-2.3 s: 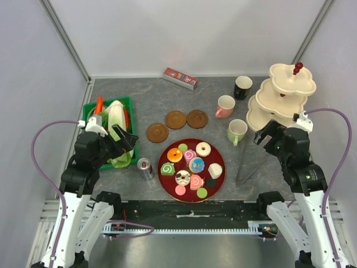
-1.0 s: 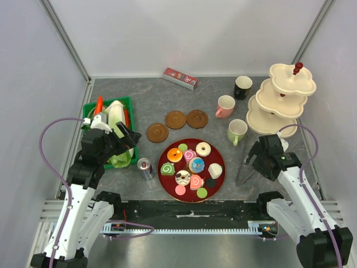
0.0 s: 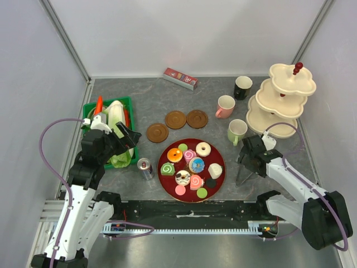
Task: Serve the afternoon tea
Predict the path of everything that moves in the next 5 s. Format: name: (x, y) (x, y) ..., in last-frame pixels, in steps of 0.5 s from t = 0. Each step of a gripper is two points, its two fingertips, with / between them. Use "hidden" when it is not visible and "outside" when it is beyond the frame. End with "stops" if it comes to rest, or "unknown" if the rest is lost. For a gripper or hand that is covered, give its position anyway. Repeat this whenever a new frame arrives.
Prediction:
metal tongs: (250, 162) (250, 161) (249, 159) (251, 160) (257, 155) (260, 135) (223, 154) (210, 168) (210, 173) (209, 174) (214, 160)
blue frosted donut: (196, 165) (196, 165) (196, 165) (196, 165) (196, 165) (196, 165) (196, 165) (196, 165) (196, 165) (197, 164) (199, 145)
robot's right gripper: (241, 162)/(258, 171) (244, 157)/(260, 167) (244, 154)/(260, 165) (250, 158)/(260, 166) (254, 153)/(263, 160) (251, 132)/(262, 138) (210, 151)/(223, 150) (206, 174)/(221, 168) (206, 177)/(221, 170) (203, 178)/(217, 172) (206, 173)/(216, 169)

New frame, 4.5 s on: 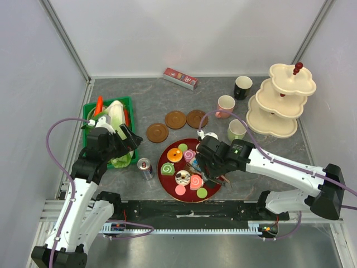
metal tongs: (209, 174) (214, 160) (226, 141) (249, 116) (255, 118) (251, 115) (252, 112) (251, 110) (252, 110) (252, 111) (254, 114)
blue frosted donut: (197, 164) (199, 145) (213, 120) hidden hidden hidden hidden hidden hidden hidden hidden
robot's right gripper: (203, 178)/(217, 172) (206, 173)/(216, 169) (222, 137)/(233, 137) (244, 117)/(256, 118) (251, 128)/(261, 129) (248, 125)/(258, 126) (252, 119)/(262, 120) (250, 117)/(260, 119) (251, 117)/(262, 118) (250, 117)/(263, 119) (250, 119)/(263, 122)

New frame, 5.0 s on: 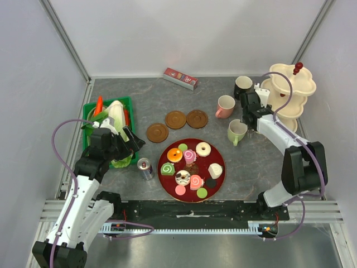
metal tongs: (254, 114) (257, 123) (242, 136) (223, 150) (210, 160) (207, 162) (206, 160) (207, 149) (229, 127) (254, 117) (260, 120)
plain white donut: (203, 149) (203, 149) (203, 149) (203, 149) (203, 149) hidden hidden (201, 124) hidden hidden hidden
robot's right gripper: (250, 120)/(263, 123) (251, 126)/(265, 131) (225, 124)/(239, 124) (203, 153)/(217, 151) (204, 161)/(219, 161) (200, 163)/(215, 162) (201, 162)/(214, 161) (202, 156)/(213, 156) (226, 119)/(237, 121) (248, 126)/(258, 129) (254, 130)/(264, 133)

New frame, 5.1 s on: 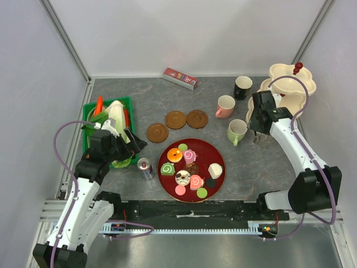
metal tongs: (259, 119) (258, 114) (258, 114) (263, 116) (253, 122) (213, 140) (186, 153) (184, 156) (183, 158) (183, 160) (182, 157)
robot's right gripper: (253, 128)/(262, 131) (251, 125)/(261, 127) (250, 123)/(263, 127) (255, 122)/(269, 127) (246, 122)/(260, 125) (190, 155)/(202, 149) (181, 157)/(193, 149) (179, 159)/(191, 150) (179, 163)/(190, 153) (180, 165)/(191, 154) (181, 161)/(189, 153)

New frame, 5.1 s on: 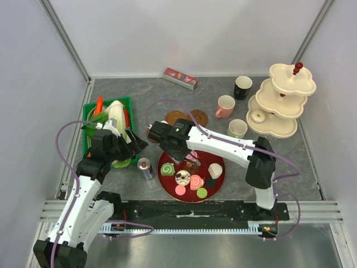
metal tongs: (181, 156) (206, 135) (260, 122) (268, 119) (270, 118) (268, 119) (264, 123) (253, 127) (224, 153) (197, 176) (195, 178)
orange glazed donut: hidden (182, 127) hidden hidden hidden hidden hidden (271, 121) stops
robot's right gripper: (181, 159)/(189, 152) (205, 127)/(215, 123) (254, 128)/(265, 131) (262, 125)/(271, 129) (266, 122)/(277, 128) (264, 122)/(277, 129) (262, 127)/(275, 134) (243, 124)/(256, 126) (196, 163)/(208, 154) (192, 181)/(204, 169) (191, 183)/(202, 171)

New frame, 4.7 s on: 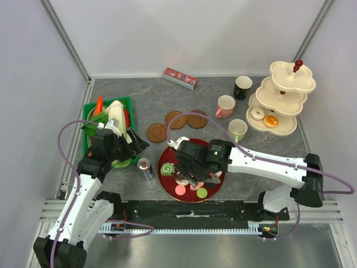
metal tongs: (196, 178) (195, 175) (198, 165) (200, 156) (216, 139) (259, 119) (287, 125) (294, 122) stops
white chocolate-drizzled donut: (182, 178) (183, 173) (185, 160) (187, 147) (205, 128) (244, 108) hidden hidden hidden hidden hidden
robot's right gripper: (192, 182)/(203, 170) (190, 184)/(201, 171) (190, 185)/(199, 173) (190, 177)/(198, 168) (215, 128)/(225, 125) (254, 126)/(264, 127) (280, 134)/(287, 139) (287, 130)/(294, 137) (286, 122)/(292, 128) (282, 122)/(290, 130) (281, 121)/(291, 131)

